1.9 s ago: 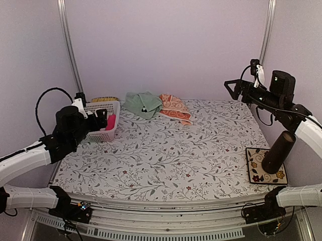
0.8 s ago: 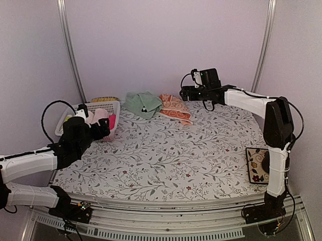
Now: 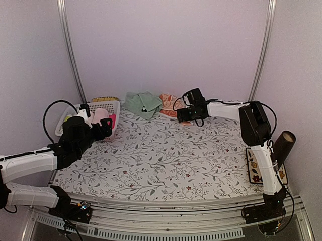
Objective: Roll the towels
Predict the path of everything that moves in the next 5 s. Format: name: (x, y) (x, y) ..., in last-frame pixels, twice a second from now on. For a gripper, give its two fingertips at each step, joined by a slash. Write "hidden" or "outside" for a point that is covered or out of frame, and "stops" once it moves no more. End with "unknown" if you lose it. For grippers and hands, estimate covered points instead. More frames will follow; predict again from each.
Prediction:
orange rabbit-print towel: (175, 108) (175, 108) (177, 107) (184, 105) (195, 106) (205, 110) (211, 117) (215, 125) (217, 128) (211, 129) (198, 136)
green towel: (142, 104) (142, 104) (142, 104) (147, 107) (154, 111) (154, 111) (154, 111) (154, 111) (154, 111) hidden hidden
robot's left gripper: (95, 125)/(111, 120) (96, 125)/(112, 120) (97, 126)/(114, 121) (100, 127)/(116, 123) (105, 127)/(122, 124) (142, 123)/(158, 132) (174, 125)/(181, 138) (184, 133)/(188, 145) (187, 143)/(187, 146) (177, 138)/(177, 138) (155, 119)/(155, 119)
robot's right gripper: (178, 117)/(191, 115) (184, 125)/(190, 123) (190, 107)/(191, 106) (199, 86)/(200, 86) (208, 62)/(209, 62) (215, 68)/(215, 68) (228, 87)/(228, 86) (232, 91)/(232, 91) (232, 92)/(233, 92) (232, 93)/(233, 93) (227, 100)/(227, 99)

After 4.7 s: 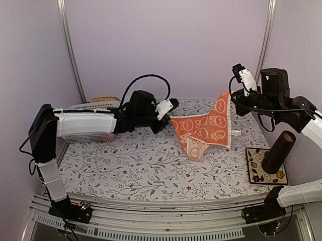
orange rabbit-print towel: (205, 129) (190, 142) (176, 156) (164, 167) (164, 167) (164, 167) (164, 167) (164, 166) (164, 159) (172, 150) (182, 151)
robot's left gripper: (169, 119)/(169, 119) (141, 128)/(141, 128) (126, 126)/(126, 126) (128, 144)/(128, 144) (128, 144)/(128, 144) (127, 144)/(127, 144) (127, 144)/(127, 144) (126, 144)/(126, 144) (124, 141)/(124, 141) (117, 132)/(117, 132) (118, 139)/(118, 139)
robot's right gripper: (229, 96)/(230, 95) (225, 110)/(226, 109) (218, 129)/(222, 125) (209, 139)/(225, 127) (205, 140)/(218, 141) (200, 143)/(208, 145) (199, 144)/(205, 146) (200, 143)/(201, 143) (204, 132)/(205, 132) (224, 118)/(225, 118) (239, 120)/(239, 120)

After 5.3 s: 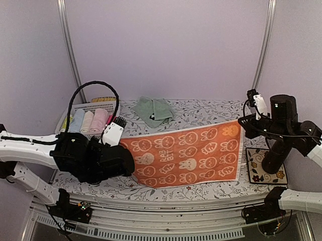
orange rabbit-print towel: (185, 156) (170, 152) (182, 149) (183, 147) (184, 146) (184, 146) (184, 146) (183, 147) (182, 147) (181, 148) (181, 149)
robot's left gripper: (113, 140)/(113, 140) (126, 125)/(126, 125) (139, 130)/(139, 130) (140, 129)/(140, 129) (142, 129)/(142, 129) (140, 125)/(140, 126) (139, 125)/(145, 132) (134, 118)/(141, 123) (135, 119)/(141, 123) (139, 121)/(144, 126) (141, 124)/(144, 128)
robot's right gripper: (238, 121)/(239, 121) (219, 129)/(219, 129) (223, 123)/(224, 123) (225, 120)/(225, 120) (227, 121)/(227, 121) (227, 121)/(228, 121) (227, 123)/(228, 123) (226, 124)/(226, 124) (228, 133)/(229, 133) (227, 139)/(228, 139) (229, 141)/(230, 141)

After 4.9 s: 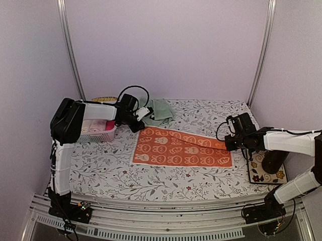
orange rabbit-print towel: (181, 149) (181, 149) (181, 149) (181, 149) (181, 149) (181, 149) (181, 149) (180, 150) (180, 152) (183, 155) (184, 157)
robot's left gripper: (140, 124)/(143, 128) (143, 116)/(145, 119) (138, 121)/(141, 124) (139, 122)/(142, 125) (140, 126)/(142, 127) (141, 127)/(141, 127) (138, 125)/(138, 125) (140, 130)/(140, 130) (137, 137)/(137, 137) (131, 141)/(132, 141) (130, 150)/(130, 150)
robot's right gripper: (229, 141)/(229, 141) (229, 141)/(230, 141) (229, 141)/(229, 141) (229, 140)/(229, 140) (229, 140)/(230, 140) (229, 139)/(230, 139) (229, 140)/(229, 140) (227, 143)/(228, 143) (227, 148)/(228, 148) (234, 154)/(234, 154) (238, 156)/(238, 156)

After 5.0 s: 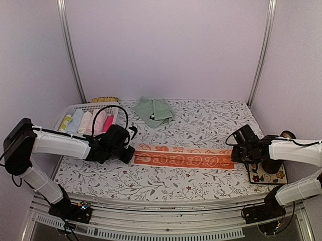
robot's left gripper: (130, 150)/(130, 150) (130, 155)/(133, 157) (126, 146)/(135, 151) (133, 142)/(145, 148) (135, 142)/(147, 148) (133, 143)/(145, 149) (131, 143)/(143, 148) (129, 145)/(139, 149) (131, 145)/(137, 147) stops
robot's right gripper: (238, 156)/(238, 156) (238, 156)/(239, 156) (235, 156)/(237, 156) (229, 149)/(241, 152) (235, 149)/(247, 153) (233, 151)/(241, 154) (234, 152)/(239, 154) (236, 153)/(237, 153) (236, 151)/(236, 151) (234, 150)/(234, 150) (235, 146)/(235, 147)

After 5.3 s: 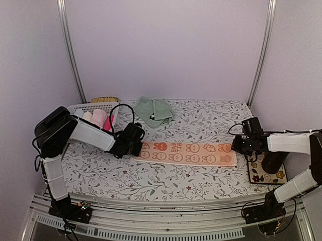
robot's left gripper: (130, 143)/(136, 146) (130, 143)/(136, 145) (129, 143)/(136, 145) (123, 140)/(136, 143) (124, 138)/(141, 143) (137, 140)/(150, 144) (137, 139)/(150, 142) (138, 131)/(155, 136) (168, 126)/(184, 135) (184, 137)/(196, 145) (183, 141)/(194, 149)
robot's right gripper: (235, 146)/(235, 146) (233, 148)/(234, 148) (234, 141)/(234, 141) (229, 144)/(236, 147) (223, 129)/(232, 132) (214, 138)/(221, 142) (215, 137)/(223, 141) (221, 128)/(232, 134) (227, 145)/(236, 150) (226, 148)/(234, 152) (227, 151)/(229, 153)

